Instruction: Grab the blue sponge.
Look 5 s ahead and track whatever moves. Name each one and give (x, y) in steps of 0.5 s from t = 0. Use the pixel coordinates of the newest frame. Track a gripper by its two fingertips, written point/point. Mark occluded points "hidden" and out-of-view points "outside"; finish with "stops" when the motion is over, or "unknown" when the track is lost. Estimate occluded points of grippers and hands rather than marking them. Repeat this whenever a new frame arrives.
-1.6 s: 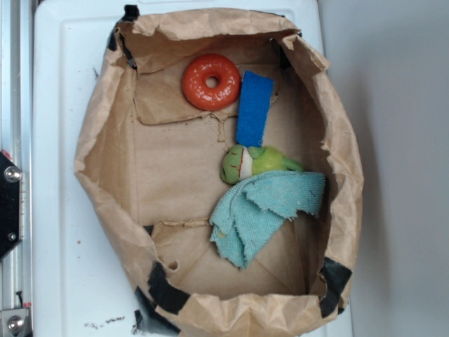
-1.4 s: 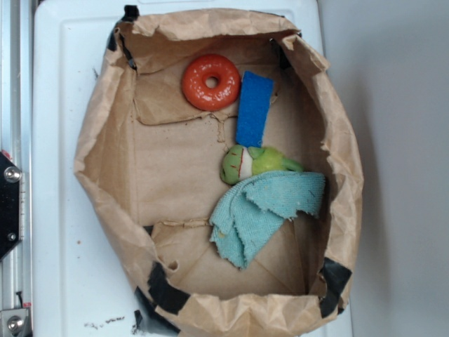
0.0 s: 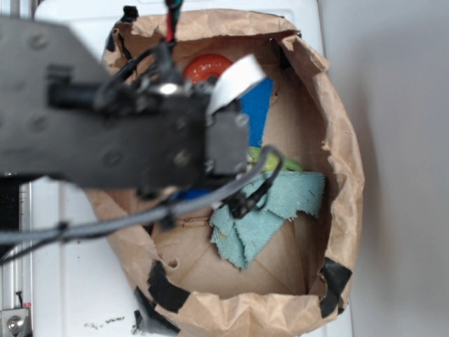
black robot gripper: (172, 165)/(207, 193) (176, 161)/(211, 189) (188, 157)/(225, 183) (210, 153)/(248, 174) (233, 146)/(275, 163) (229, 137)/(275, 152) (208, 126)/(255, 140) (206, 109)/(256, 121) (208, 99)/(257, 110) (213, 121)/(261, 132) (224, 132)/(273, 143)

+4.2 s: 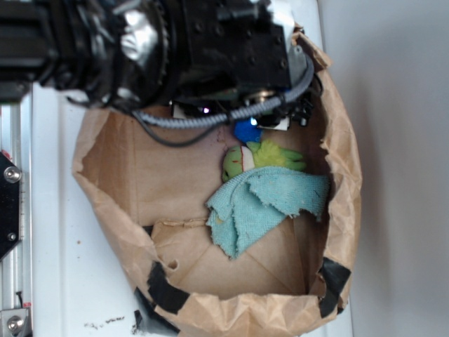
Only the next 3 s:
blue sponge: (253, 107) (256, 109) (260, 110) (264, 108) (272, 107) (263, 108) (228, 124)
black robot gripper: (206, 110)/(254, 122) (217, 128)/(265, 139) (229, 133)/(278, 143) (240, 130)/(288, 139) (257, 129)/(286, 135) (245, 129)/(270, 139) (209, 135)/(230, 156)

